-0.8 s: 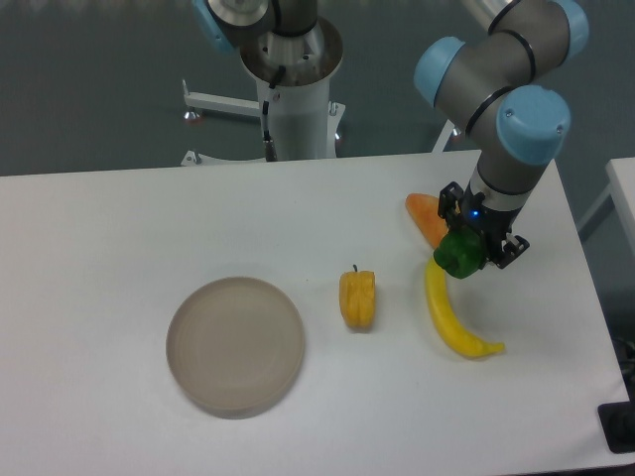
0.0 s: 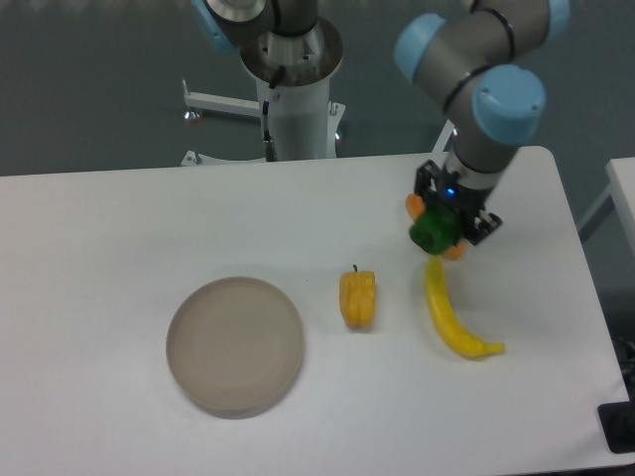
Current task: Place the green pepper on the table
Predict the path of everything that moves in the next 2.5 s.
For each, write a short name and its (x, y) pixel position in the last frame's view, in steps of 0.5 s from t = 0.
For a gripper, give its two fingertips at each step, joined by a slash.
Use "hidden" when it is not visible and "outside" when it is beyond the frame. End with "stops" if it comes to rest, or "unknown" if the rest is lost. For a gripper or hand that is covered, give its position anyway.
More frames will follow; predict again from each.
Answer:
green pepper: (435, 229) (357, 205) (330, 208) stops
gripper: (451, 236)/(445, 232) (370, 209)/(365, 203) (342, 214)/(333, 200) (356, 230)/(329, 191) (416, 237)/(381, 200) (475, 265)/(435, 228)

